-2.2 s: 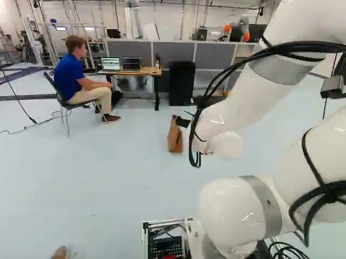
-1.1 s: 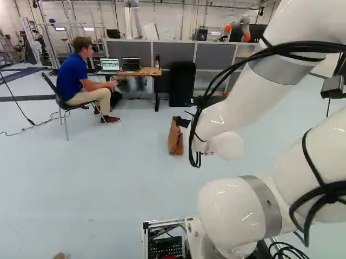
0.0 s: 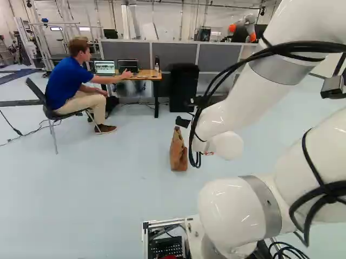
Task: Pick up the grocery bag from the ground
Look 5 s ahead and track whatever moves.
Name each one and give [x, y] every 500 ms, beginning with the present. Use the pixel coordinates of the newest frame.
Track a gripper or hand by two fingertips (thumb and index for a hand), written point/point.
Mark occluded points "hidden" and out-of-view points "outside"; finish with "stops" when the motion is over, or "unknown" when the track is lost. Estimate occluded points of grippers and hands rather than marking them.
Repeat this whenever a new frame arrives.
brown paper grocery bag: [178, 151] [181, 160] [182, 166] [184, 173] stops
human hand (person's right) on the left: [126, 70]/[134, 73] [125, 71]/[133, 77] [123, 74]/[131, 78] [122, 78]/[128, 80] [111, 81]/[115, 81] [100, 92]/[103, 94] [97, 99]/[99, 103] stops
human hand (person's left) on the right: [106, 92]/[108, 96] [103, 95]/[104, 99] [100, 97]/[102, 101] [98, 99]/[100, 103] stops
robot's right gripper: [178, 118]/[202, 117] [178, 118]/[202, 117] [178, 118]/[202, 117] [177, 115]/[200, 114] [175, 111]/[196, 110] [174, 122]/[193, 121] [177, 141]/[197, 140] [177, 150]/[196, 149] [177, 156]/[195, 156] [176, 162]/[193, 161] [175, 166]/[191, 165]

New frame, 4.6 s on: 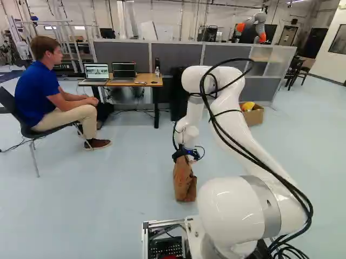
brown paper grocery bag: [184, 175] [184, 175] [184, 176] [184, 177] [184, 175] [183, 170] [183, 166] [184, 159] [185, 153] [186, 146] [186, 140]
robot's right gripper: [176, 163]/[193, 162] [175, 167]/[191, 166] [176, 170]/[191, 169] [180, 171]/[186, 171] [183, 169]/[184, 169] [184, 164]/[184, 164] [185, 158]/[185, 158] [185, 151]/[186, 151] [186, 144]/[187, 144] [187, 137]/[188, 137] [188, 130]/[188, 130]

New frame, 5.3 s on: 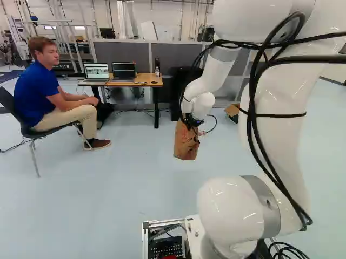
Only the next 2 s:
brown paper grocery bag: [187, 138] [186, 135] [186, 128] [186, 121] [187, 115]
robot's right gripper: [188, 129]/[188, 129] [188, 128]/[188, 128] [188, 125]/[188, 125] [188, 120]/[189, 120] [188, 118]/[189, 118]

